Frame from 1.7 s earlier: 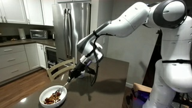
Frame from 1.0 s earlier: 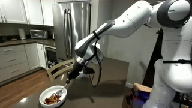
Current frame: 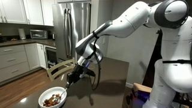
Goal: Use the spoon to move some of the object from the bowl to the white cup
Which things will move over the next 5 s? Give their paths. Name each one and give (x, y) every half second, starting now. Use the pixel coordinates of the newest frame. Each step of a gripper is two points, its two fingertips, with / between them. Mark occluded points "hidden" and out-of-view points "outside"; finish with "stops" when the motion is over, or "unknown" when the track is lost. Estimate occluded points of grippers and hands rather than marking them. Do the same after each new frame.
metal spoon: (62, 94) (60, 93) (59, 92) (58, 90) (59, 82) (67, 76) (75, 72) (81, 69) (83, 67) (84, 65) (85, 65)
reddish-brown trail mix pieces: (55, 101) (53, 100) (52, 98) (51, 96) (52, 88) (62, 81) (69, 77) (76, 74) (78, 72) (80, 70) (81, 70)
gripper: (67, 88)/(67, 88) (67, 86)/(66, 86) (66, 87)/(65, 86) (66, 84)/(66, 84) (68, 76)/(68, 76) (75, 71)/(74, 70) (82, 68)/(82, 68) (86, 66)/(86, 66) (88, 64)/(87, 64) (89, 62)/(89, 62) (90, 63)/(90, 63)

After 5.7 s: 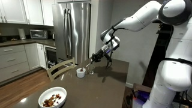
metal spoon: (86, 66) (86, 65) (85, 65) (85, 65) (85, 66) (84, 66) (83, 66) (83, 66) (83, 66) (81, 66) (79, 65)
gripper: (91, 64)/(90, 63) (90, 62)/(90, 62) (89, 62)/(89, 62) (89, 62)/(89, 62) (90, 64)/(89, 63) (88, 64)/(88, 63) (87, 62)/(87, 62) (87, 62)/(87, 62) (87, 62)/(87, 62) (87, 62)/(86, 62) (86, 60)/(85, 60)

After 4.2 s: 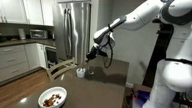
metal spoon: (83, 66) (80, 66) (78, 65) (75, 65) (69, 74) (63, 83) (60, 91) (60, 95) stops
gripper: (87, 62)/(87, 62) (86, 62)/(86, 62) (85, 59)/(85, 59) (79, 61)/(79, 61) (74, 67)/(73, 67) (70, 75)/(69, 75) (68, 83)/(67, 83) (68, 88)/(68, 88) (69, 89)/(69, 89) (72, 86)/(68, 84) (76, 78)/(70, 77)

